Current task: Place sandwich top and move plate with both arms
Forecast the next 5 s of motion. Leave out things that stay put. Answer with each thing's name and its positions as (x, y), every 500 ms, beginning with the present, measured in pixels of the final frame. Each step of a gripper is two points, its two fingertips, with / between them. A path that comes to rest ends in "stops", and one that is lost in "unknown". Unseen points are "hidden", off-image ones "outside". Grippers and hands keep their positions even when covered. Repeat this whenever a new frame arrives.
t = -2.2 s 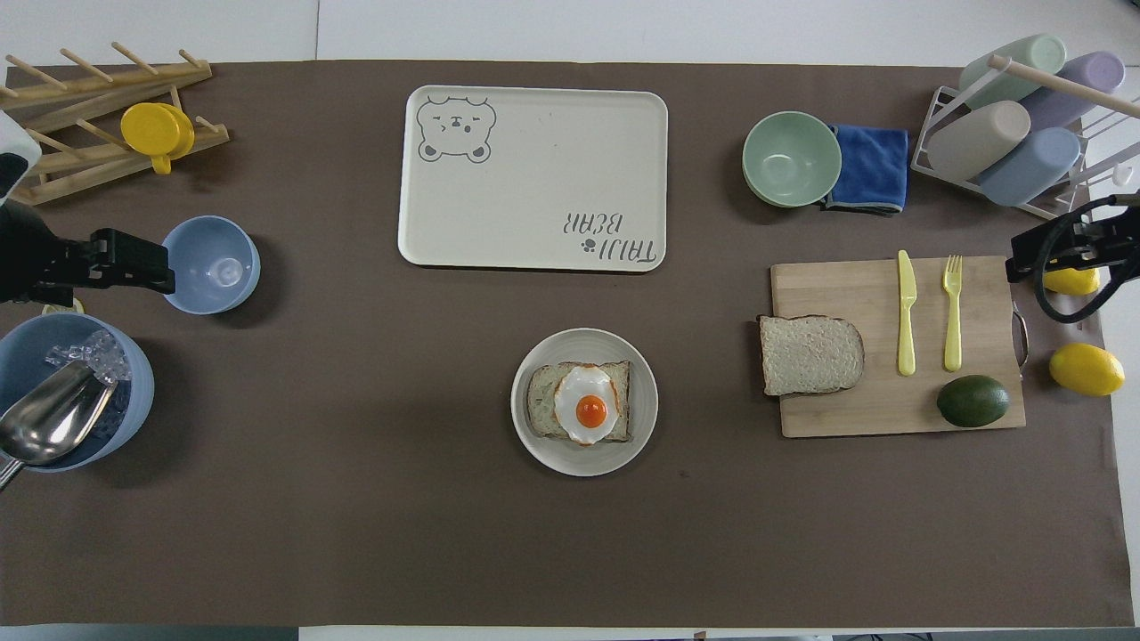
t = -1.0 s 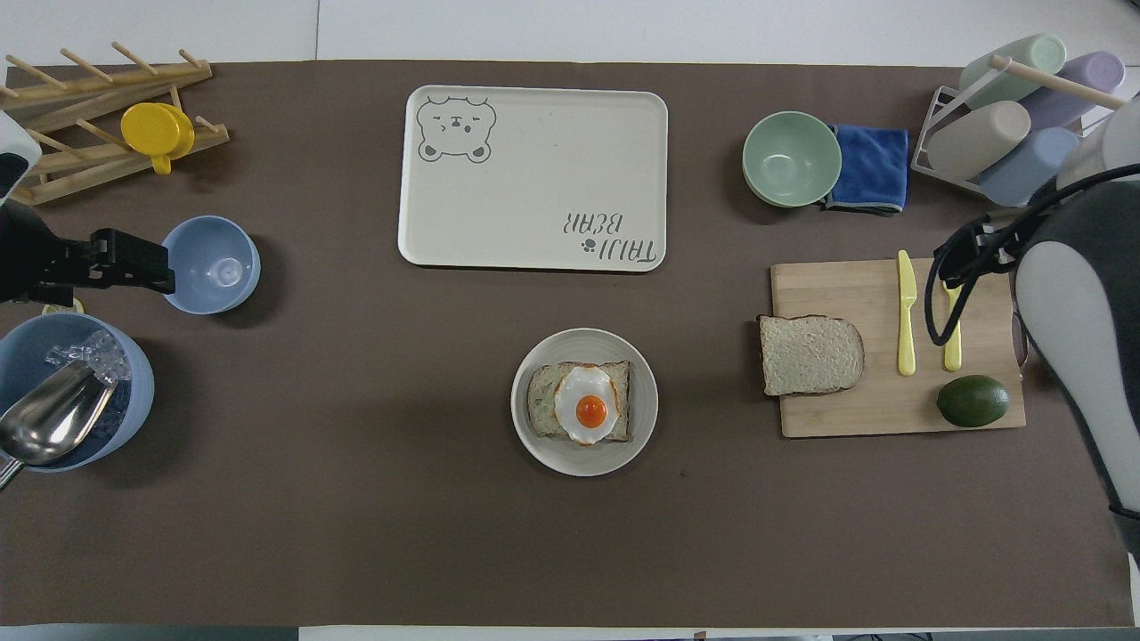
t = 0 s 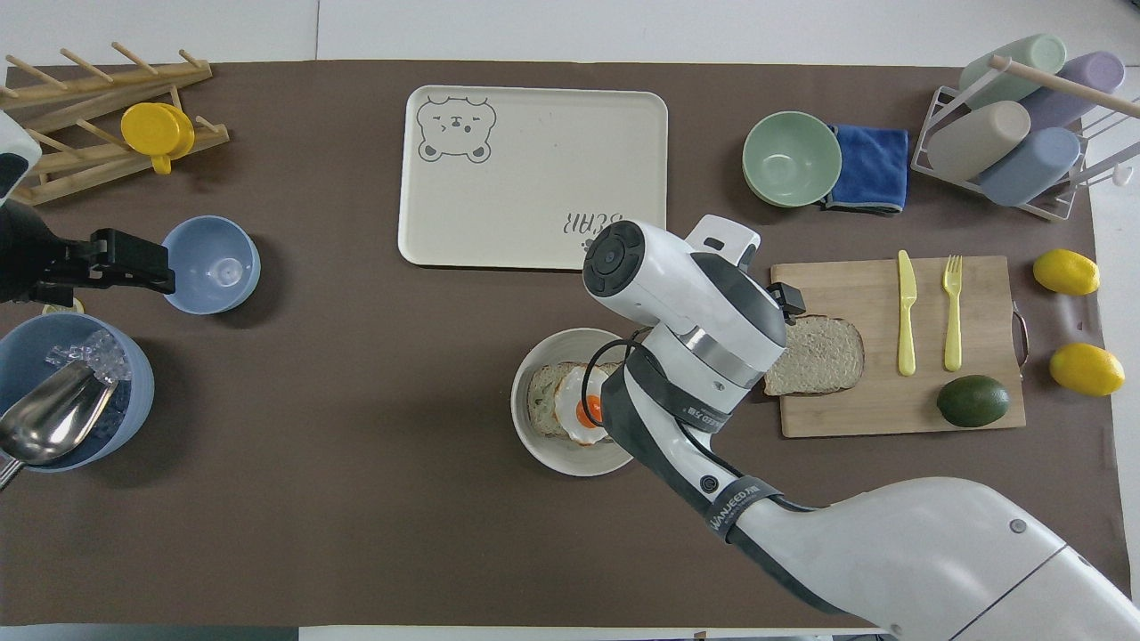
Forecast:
plain bread slice: (812, 354) (812, 354) (812, 354) (814, 354) (822, 350) (820, 349) (825, 349) (791, 342) (680, 344) (611, 357) (595, 368)
robot's right gripper: (786, 315)/(723, 337) (791, 346)/(730, 363) (806, 357)/(746, 373) (802, 365)/(759, 376) (788, 370)/(777, 372) (788, 367)/(783, 369) (819, 373)/(813, 374) (733, 362)/(727, 363) (643, 362)/(638, 363) (579, 380)/(574, 380) (567, 394)/(562, 395)

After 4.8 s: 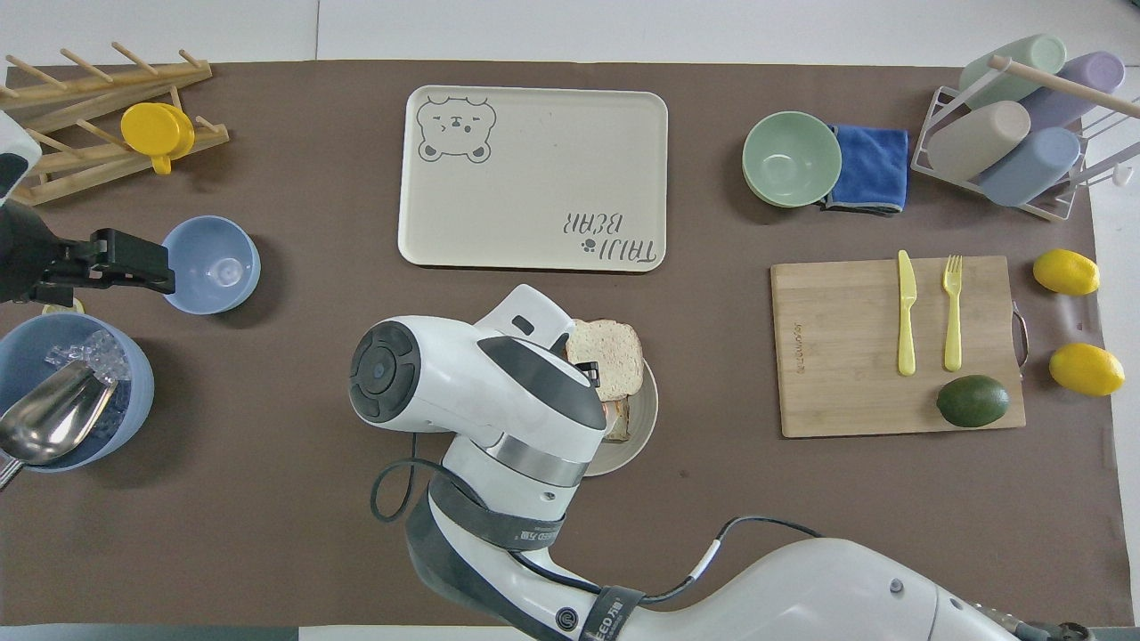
plain bread slice: (597, 361) (594, 376) (589, 389) stops
robot's left gripper: (162, 279)/(64, 294) (162, 279)/(64, 294) (162, 279)/(64, 294) (162, 279)/(64, 294) (162, 279)/(64, 294) (162, 279)/(64, 294) (163, 283)/(66, 297) (316, 308)/(236, 324) (438, 352)/(367, 360) (500, 370)/(436, 378) (525, 391)/(466, 401)
robot's right gripper: (567, 387)/(561, 387) (566, 403)/(561, 404) (557, 416)/(552, 416) (549, 412)/(541, 412) (566, 402)/(505, 398) (732, 303)/(651, 290) (930, 303)/(827, 293) (1070, 280)/(960, 265) (1023, 252)/(928, 247) (988, 272)/(899, 270) (1003, 304)/(919, 305)

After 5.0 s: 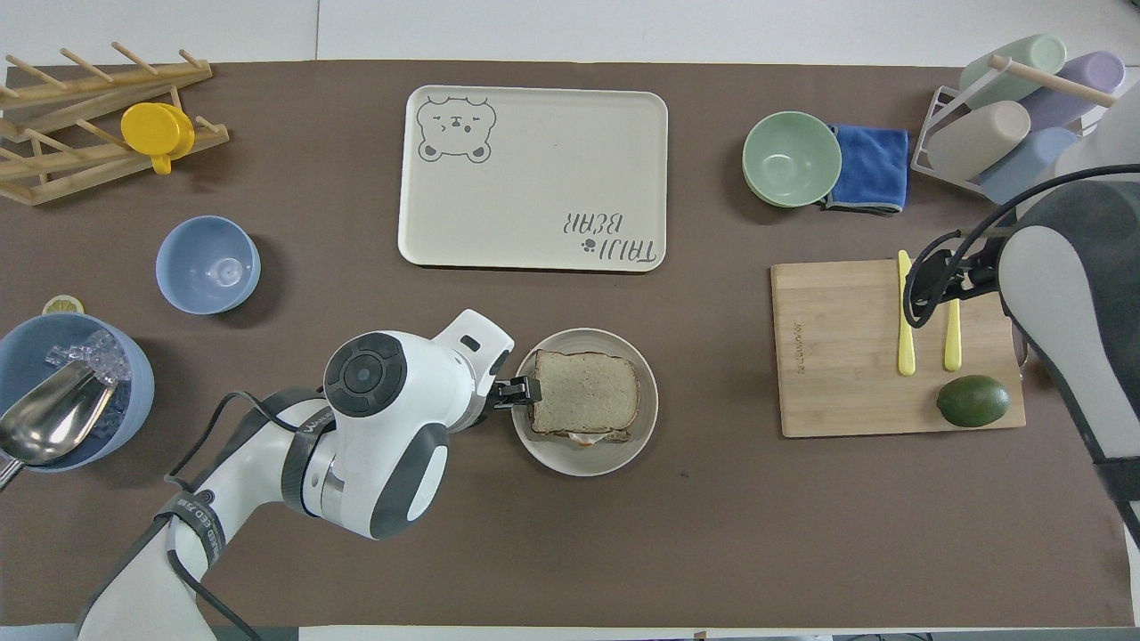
plain bread slice: (584, 392) (584, 392) (584, 392) (581, 383) (564, 354) (544, 297) (508, 188) (520, 164) stops
round white plate: (584, 401) (584, 401) (584, 401) (583, 392) (565, 365) (546, 311) (515, 204) (527, 180) stops
bread slice with fried egg: (581, 402) (581, 402) (581, 402) (579, 394) (562, 366) (542, 311) (511, 204) (522, 180) stops
robot's left gripper: (525, 391)/(469, 401) (524, 395)/(493, 401) (525, 396)/(506, 400) (518, 397)/(515, 398) (498, 377)/(495, 378) (469, 307)/(467, 308) (442, 227)/(440, 228) (460, 201)/(458, 202) (459, 196)/(457, 197) (460, 172)/(421, 194) (331, 156)/(267, 188)
robot's right gripper: (1001, 306)/(917, 307) (1002, 313)/(917, 314) (1001, 302)/(915, 304) (997, 293)/(911, 296) (1012, 290)/(925, 292) (1016, 295)/(929, 297) (1032, 318)/(942, 319) (1056, 315)/(967, 315) (1086, 302)/(994, 297) stops

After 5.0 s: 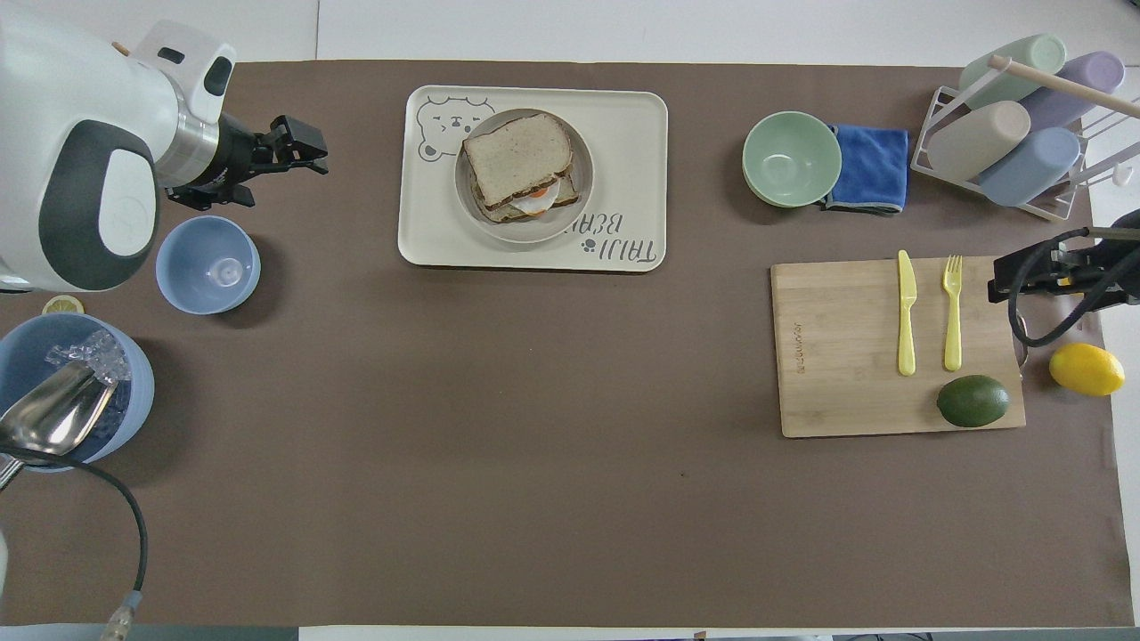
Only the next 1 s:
robot's left gripper: (319, 160)/(253, 192) (217, 221)/(131, 244) (190, 317)/(96, 328)

